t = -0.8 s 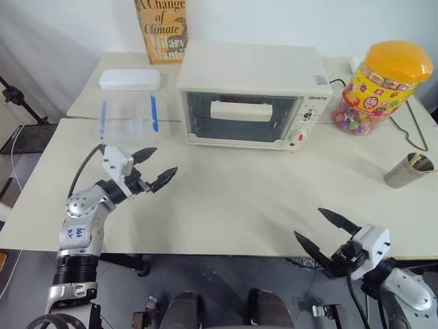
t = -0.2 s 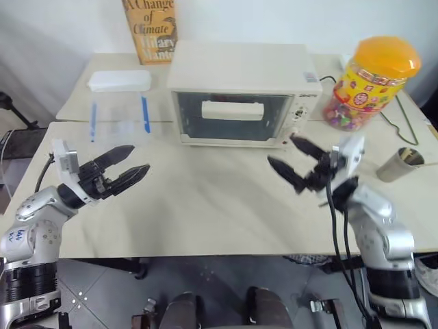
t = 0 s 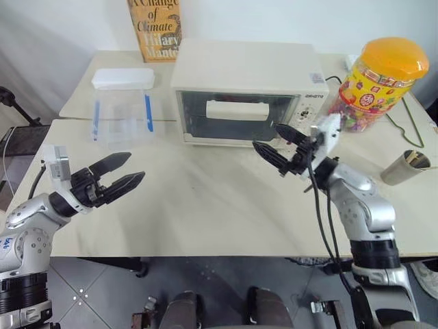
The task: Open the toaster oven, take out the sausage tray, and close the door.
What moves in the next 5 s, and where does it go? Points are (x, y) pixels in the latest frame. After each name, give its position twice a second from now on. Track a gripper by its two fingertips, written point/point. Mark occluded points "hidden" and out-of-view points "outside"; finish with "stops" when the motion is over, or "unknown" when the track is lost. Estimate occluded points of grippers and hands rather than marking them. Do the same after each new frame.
glass toaster oven door with white handle: (236, 117) (227, 127) (223, 132) (228, 141) (227, 164) (224, 169) (220, 169) (217, 169) (215, 168) (214, 167) (218, 166)
ridged metal baking tray: (235, 105) (225, 104) (221, 104) (228, 104) (230, 104) (226, 104) (220, 104) (217, 104) (215, 103) (214, 110) (218, 133)
red sausage: (229, 99) (219, 99) (216, 99) (223, 99) (224, 99) (221, 99) (215, 99) (212, 99) (211, 99) (207, 107) (210, 129)
left gripper: (131, 154)/(145, 173) (134, 154)/(147, 173) (152, 127)/(158, 137) (176, 122)/(179, 125) (192, 155)/(194, 158) (175, 161)/(182, 170) (150, 156)/(166, 174) (148, 139)/(166, 159) (161, 115)/(178, 133) (165, 108)/(181, 125) (162, 116)/(176, 130)
right gripper: (253, 142)/(274, 125) (237, 161)/(259, 135) (233, 173)/(253, 141) (246, 191)/(261, 159) (283, 201)/(302, 172) (260, 140)/(271, 129) (236, 105)/(240, 106) (229, 107)/(232, 111) (227, 111)/(229, 114) (226, 124)/(229, 127) (232, 152)/(234, 156)

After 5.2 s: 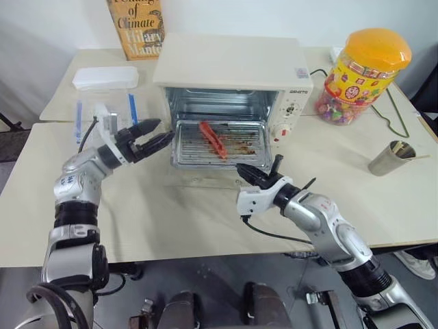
glass toaster oven door with white handle: (220, 166) (221, 166) (222, 166) (224, 167) (224, 168) (223, 168) (228, 146) (235, 121) (244, 117) stops
ridged metal baking tray: (221, 145) (213, 149) (205, 154) (188, 155) (139, 156) (90, 157) (88, 160) (137, 167) (205, 182) (252, 189) (251, 195)
red sausage: (213, 140) (204, 145) (196, 150) (179, 154) (133, 162) (87, 170) (86, 177) (131, 182) (189, 191) (232, 193) (237, 196)
left gripper: (161, 120)/(174, 134) (164, 135)/(172, 144) (167, 149)/(169, 155) (158, 160)/(157, 164) (117, 170)/(117, 174) (75, 181)/(78, 184) (75, 185)/(77, 187) (119, 185)/(122, 189) (177, 188)/(177, 193) (222, 186)/(220, 190) (228, 190)/(224, 194)
right gripper: (236, 164)/(238, 169) (231, 169)/(233, 173) (226, 173)/(228, 177) (226, 174)/(228, 179) (246, 182)/(248, 186) (267, 190)/(268, 193) (272, 155)/(272, 157) (295, 158)/(302, 146) (320, 220)/(335, 190) (335, 237)/(358, 207) (335, 239)/(359, 208)

